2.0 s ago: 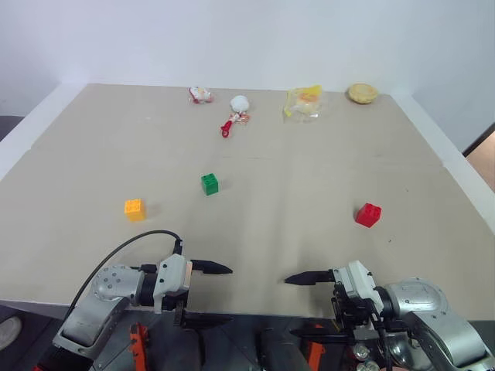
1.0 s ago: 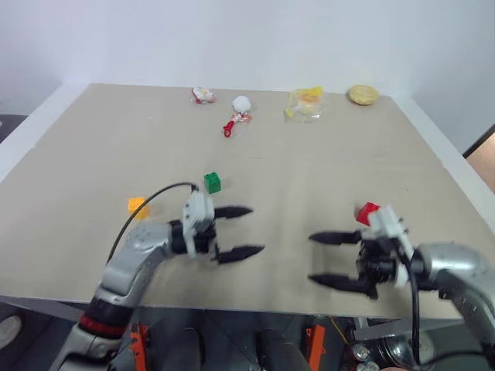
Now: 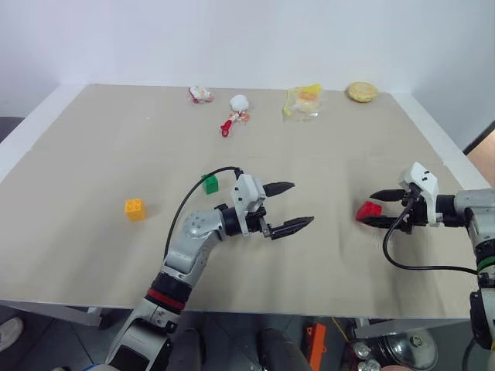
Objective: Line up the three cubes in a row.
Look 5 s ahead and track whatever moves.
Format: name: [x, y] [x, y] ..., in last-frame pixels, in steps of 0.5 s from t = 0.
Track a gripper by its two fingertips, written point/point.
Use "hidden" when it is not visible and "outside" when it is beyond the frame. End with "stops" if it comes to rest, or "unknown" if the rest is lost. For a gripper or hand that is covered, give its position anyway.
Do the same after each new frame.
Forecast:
red cube: [368, 215] [367, 213] [307, 223] [299, 240] stops
green cube: [210, 184] [210, 184] [210, 184] [210, 184] [210, 184] [210, 184] [210, 184] [207, 183] [218, 199] [231, 218] [244, 237]
left gripper: [295, 185]/[314, 218] [298, 182]/[317, 216] [246, 210]/[254, 247] [247, 211]/[255, 248] [235, 194]/[245, 228] [200, 154]/[213, 181] [207, 171]/[217, 195] [204, 175]/[213, 190] [216, 191]/[222, 204] [231, 209]/[235, 225] [245, 227]/[247, 245]
right gripper: [370, 196]/[359, 220] [371, 205]/[360, 219] [306, 212]/[303, 233] [293, 227]/[297, 254] [285, 210]/[290, 246] [275, 173]/[273, 209] [284, 162]/[271, 194] [283, 161]/[271, 192] [285, 172]/[276, 206] [288, 186]/[283, 223] [291, 199]/[290, 241]

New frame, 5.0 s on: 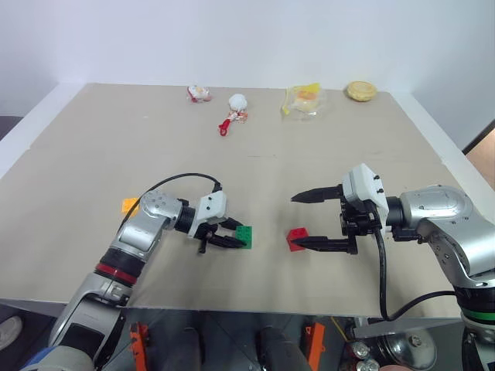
yellow cube: [135, 209] [135, 209] [135, 209] hidden [129, 209] [129, 209] [129, 209] [128, 208] [203, 220] [196, 232] [202, 236]
left gripper: [245, 227]/[247, 245] [251, 230]/[254, 247] [255, 228]/[253, 257] [246, 200]/[249, 232] [121, 175]/[154, 182] [108, 198]/[147, 197] [109, 200]/[144, 200] [116, 197]/[139, 196] [219, 212]/[223, 226] [216, 228]/[213, 243] [220, 232]/[218, 247]
right gripper: [291, 199]/[290, 241] [291, 199]/[290, 240] [292, 199]/[290, 240] [287, 192]/[283, 233] [256, 155]/[250, 194] [237, 158]/[236, 196] [235, 160]/[234, 198] [237, 159]/[236, 196] [273, 168]/[272, 207] [288, 172]/[282, 213] [290, 181]/[285, 223]

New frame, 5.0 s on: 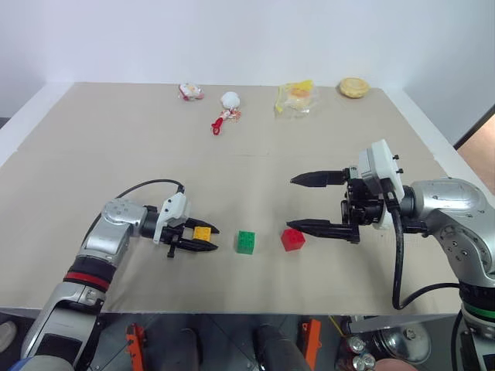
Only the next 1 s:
left gripper: [220, 232]/[218, 247] [221, 230]/[220, 246] [226, 224]/[223, 257]

